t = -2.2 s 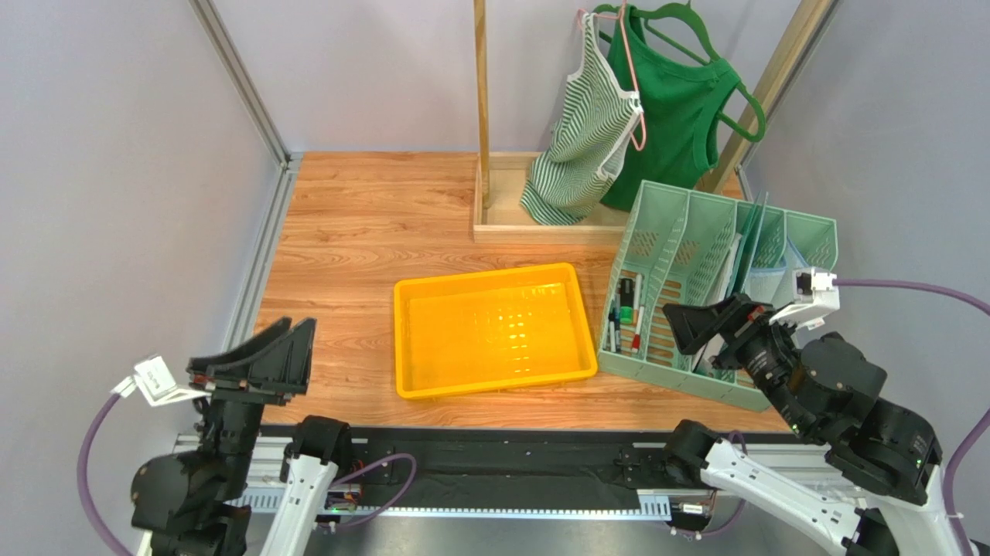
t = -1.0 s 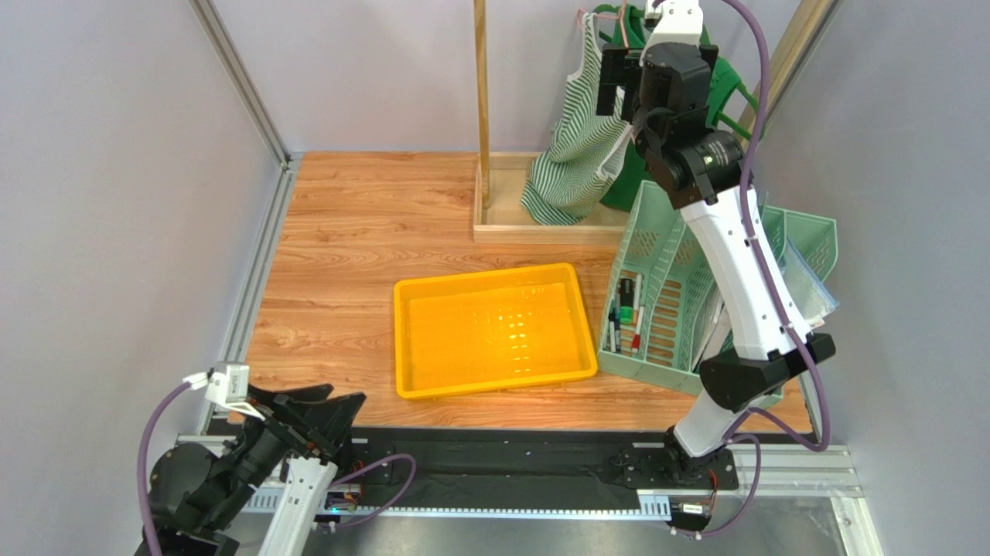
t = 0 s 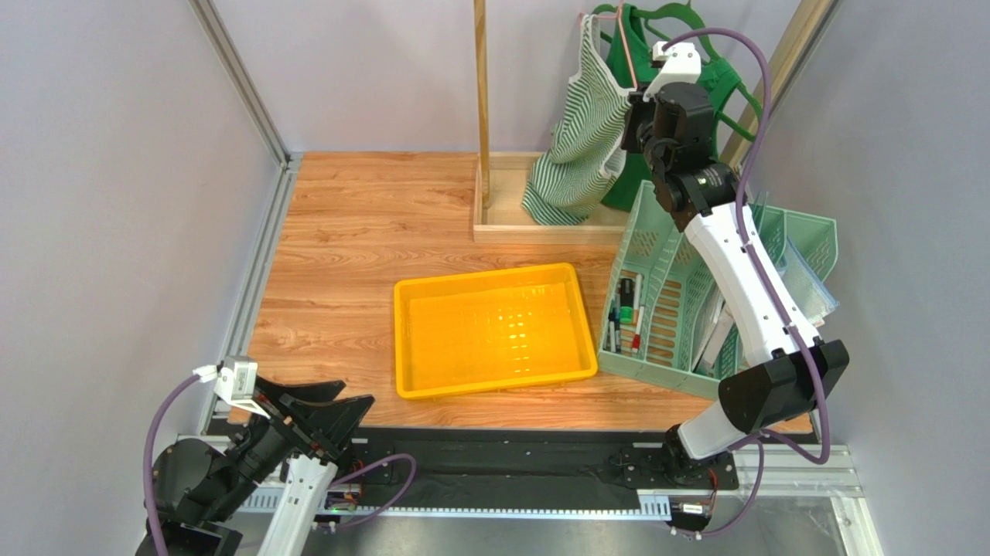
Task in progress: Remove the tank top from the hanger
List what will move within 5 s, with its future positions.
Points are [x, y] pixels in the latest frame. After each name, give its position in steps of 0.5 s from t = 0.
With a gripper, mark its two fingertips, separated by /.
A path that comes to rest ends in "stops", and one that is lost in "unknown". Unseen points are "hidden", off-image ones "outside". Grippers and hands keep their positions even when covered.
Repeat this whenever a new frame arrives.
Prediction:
green and white striped tank top: [582, 136] [587, 123] [579, 121] [559, 115] [547, 121] [548, 151] [578, 176] [602, 170] [561, 172] [507, 212] [481, 233]
pink wire hanger: [617, 63] [620, 33] [604, 29] [567, 38] [550, 50] [556, 82] [606, 109] [624, 97] [559, 90] [513, 108] [496, 88]
robot's left gripper: [343, 379]/[371, 392] [342, 380]/[369, 394] [341, 383]/[366, 397] [346, 384]/[370, 397] [347, 384]/[371, 398] [349, 388]/[373, 401] [359, 375]/[383, 384] [395, 348]/[413, 349] [425, 281]/[441, 287] [389, 267]/[406, 279] [326, 307]/[342, 330]
robot's right gripper: [632, 115]/[632, 115] [633, 78]/[633, 78] [613, 77]/[613, 77] [608, 80]/[608, 80] [586, 87]/[586, 87] [575, 131]/[575, 131] [631, 181]/[631, 181] [662, 169]/[662, 169] [609, 190]/[609, 190] [624, 208]/[624, 208] [591, 195]/[591, 195]

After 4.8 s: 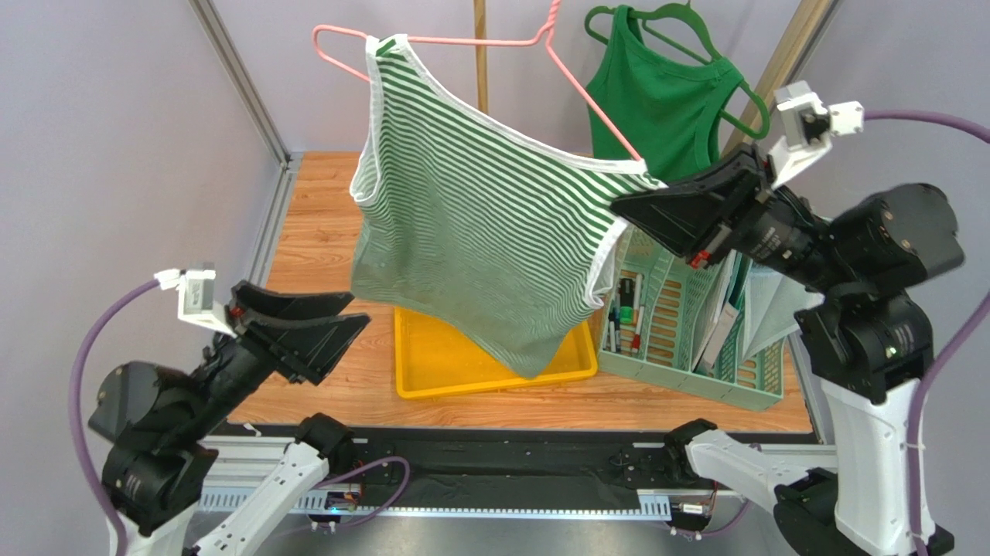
green and white striped tank top: [484, 221] [477, 253] [498, 287] [498, 290] [496, 298] [495, 298] [498, 300] [498, 305] [511, 314] [519, 318] [536, 326]
pink wire hanger: [503, 80] [486, 102] [490, 141] [480, 154] [476, 159] [478, 164] [484, 168] [506, 190] [534, 211] [547, 221] [566, 245]
robot's left gripper: [352, 291]/[367, 311] [335, 303]/[353, 325] [358, 230]/[385, 240] [402, 179]/[438, 180] [393, 173]/[430, 171] [399, 164]/[426, 161] [412, 167]/[414, 167] [402, 176]/[402, 176] [426, 185]/[426, 185] [430, 190]/[430, 190] [440, 208]/[440, 208]
robot's right gripper: [615, 195]/[615, 195] [585, 191]/[585, 191] [569, 217]/[569, 217] [565, 232]/[565, 232] [560, 236]/[560, 236] [564, 243]/[564, 243] [568, 246]/[568, 246] [590, 271]/[590, 271] [617, 300]/[617, 300] [623, 311]/[623, 311] [648, 335]/[648, 335]

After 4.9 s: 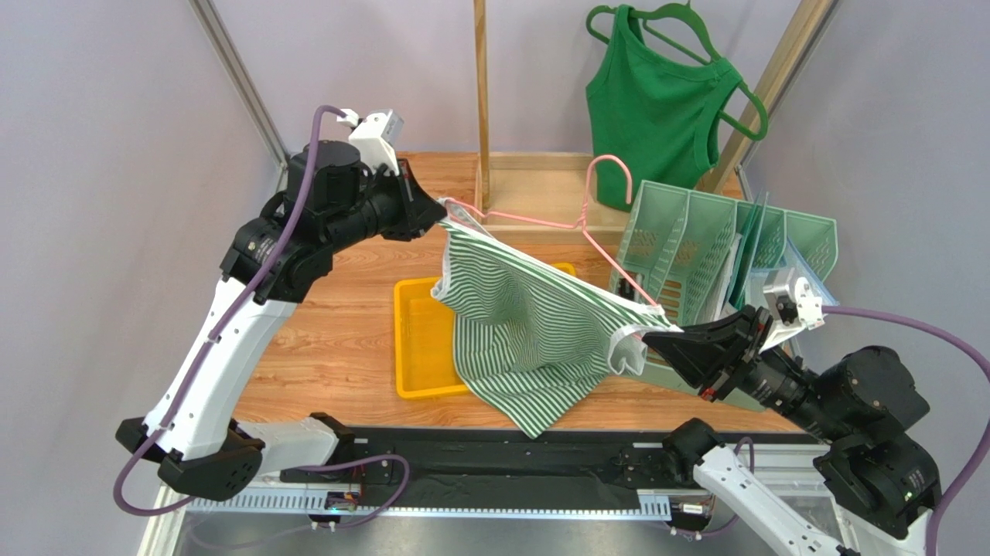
green and white striped tank top: [535, 326] [541, 330] [535, 326] [535, 342] [535, 359] [534, 360] [531, 349] [515, 341] [510, 342] [509, 341] [517, 329]
pink wire hanger: [565, 246] [574, 236] [524, 170] [458, 198] [435, 284] [426, 294] [406, 281] [369, 285] [358, 293] [348, 301] [342, 310]
robot's left gripper: [440, 206]/[440, 206] [449, 218]/[449, 218] [395, 224]/[416, 224] [324, 242]/[363, 264] [391, 228]/[419, 269] [414, 277]/[416, 281] [397, 261]/[397, 261] [358, 262]/[358, 262] [353, 269]/[353, 269] [346, 277]/[346, 277] [341, 289]/[341, 289]
robot's right gripper: [649, 334]/[649, 334] [652, 329]/[652, 329] [598, 261]/[598, 261] [555, 250]/[555, 250] [543, 313]/[543, 313] [534, 314]/[534, 314] [526, 303]/[530, 286] [537, 261]/[571, 246] [465, 299]/[490, 278] [483, 276]/[483, 276] [526, 234]/[526, 234]

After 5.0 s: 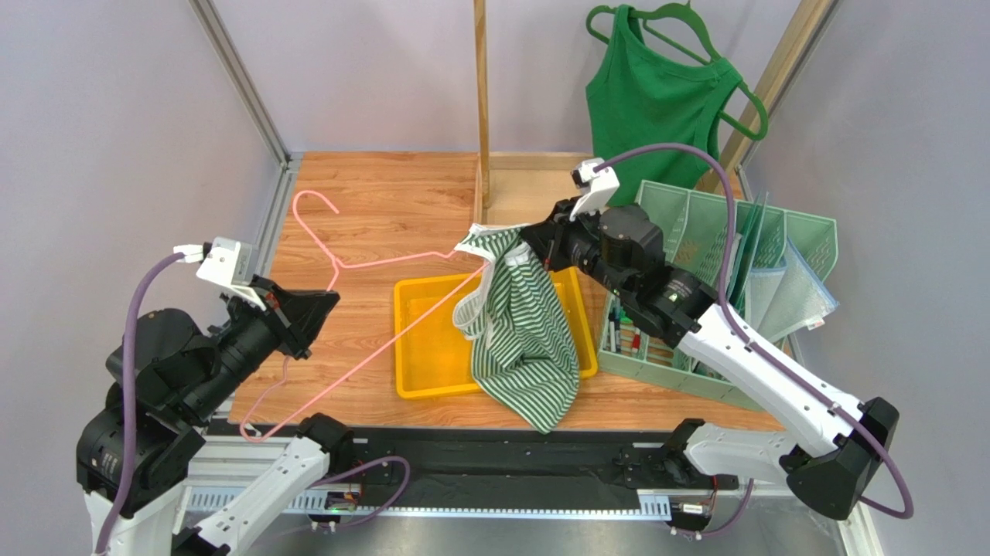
green and white striped tank top: [518, 327] [523, 266] [499, 250] [494, 307] [498, 325] [494, 335] [502, 330] stops
pink wire hanger: [342, 310] [304, 329] [283, 338] [280, 341] [280, 343] [308, 340] [327, 321] [327, 292] [322, 293] [314, 297] [307, 307]
robot's left gripper: [336, 289]/[336, 289] [287, 310]/[287, 310] [264, 320]/[264, 320] [261, 325]/[261, 325] [261, 326]/[261, 326] [288, 322]/[288, 322] [308, 302]/[308, 302] [311, 275]/[311, 275] [308, 278]/[308, 278] [301, 287]/[301, 287] [293, 292]/[293, 292]
robot's right gripper: [525, 231]/[525, 231] [534, 160]/[534, 160] [496, 153]/[496, 153] [470, 223]/[470, 223] [475, 293]/[475, 293] [477, 344]/[477, 344] [483, 336]/[517, 325] [428, 352]/[466, 316] [338, 420]/[361, 360] [306, 391]/[319, 359] [305, 367]/[305, 367]

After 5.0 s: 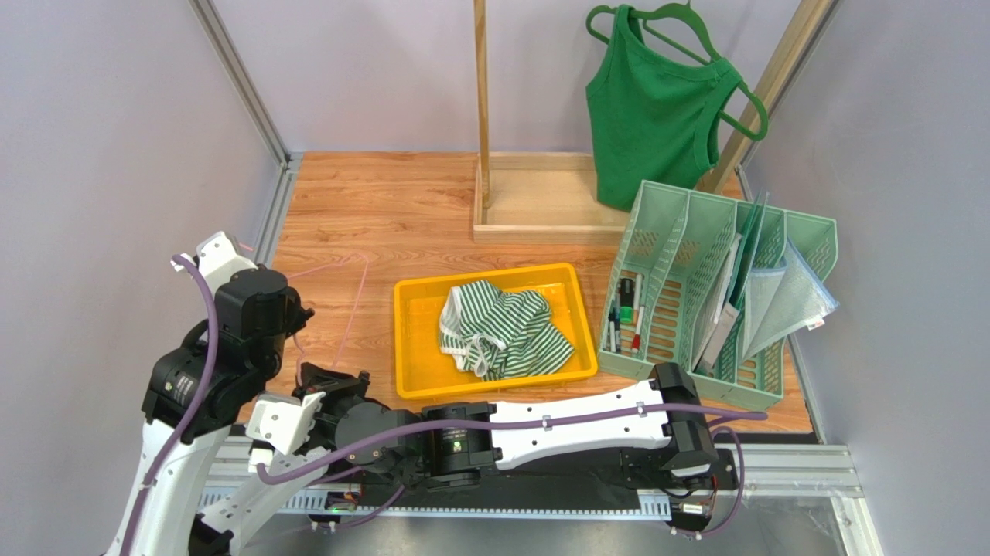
pink wire hanger: [306, 306] [327, 323] [384, 234] [542, 109] [556, 46] [523, 32] [512, 33] [506, 45] [502, 65] stops
robot's left gripper: [294, 292]/[294, 292] [254, 309]/[283, 288] [224, 329]/[252, 317] [248, 332]/[280, 327] [267, 336]/[299, 334] [266, 342]/[299, 340] [270, 343]/[302, 342] [274, 346]/[306, 345] stops
robot's right gripper: [305, 368]/[305, 368] [328, 362]/[328, 362] [405, 285]/[405, 285] [588, 150]/[588, 150] [587, 64]/[587, 64] [530, 54]/[530, 54] [523, 56]/[523, 56] [516, 81]/[516, 81] [510, 101]/[524, 100] [497, 106]/[535, 102] [600, 63]/[638, 64]

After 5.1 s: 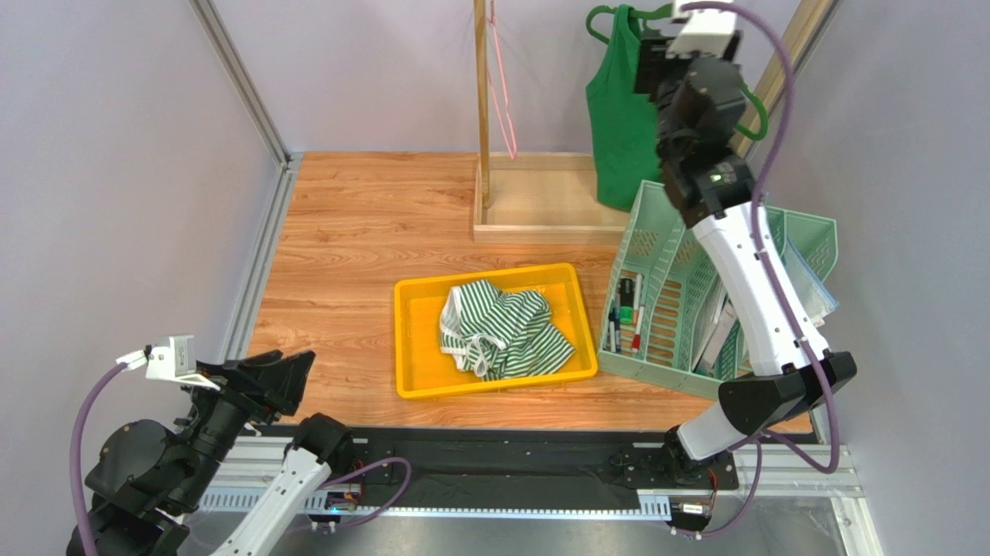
solid green tank top: [654, 111] [654, 111] [654, 111] [654, 111] [651, 111] [638, 105] [631, 87] [607, 110] [590, 139] [586, 151] [597, 145]
green plastic hanger: [685, 57] [685, 57] [685, 57] [685, 57] [682, 58] [664, 52] [655, 32] [630, 51] [613, 95] [618, 105] [631, 99]
robot's left gripper: [281, 347]/[312, 347] [322, 332]/[352, 334] [337, 329]/[366, 333] [338, 329]/[367, 334] [337, 330]/[365, 335] [335, 333]/[363, 337] [333, 334]/[361, 339] [337, 336]/[364, 339] [337, 340]/[363, 344] stops
robot's right gripper: [657, 48]/[701, 52] [741, 38]/[799, 43] [729, 80]/[770, 89] [726, 77]/[748, 82] [712, 85]/[727, 88] [692, 89]/[692, 89] [684, 62]/[684, 62] [662, 82]/[662, 82] [634, 120]/[634, 120] [636, 159]/[636, 159] [669, 151]/[669, 151]

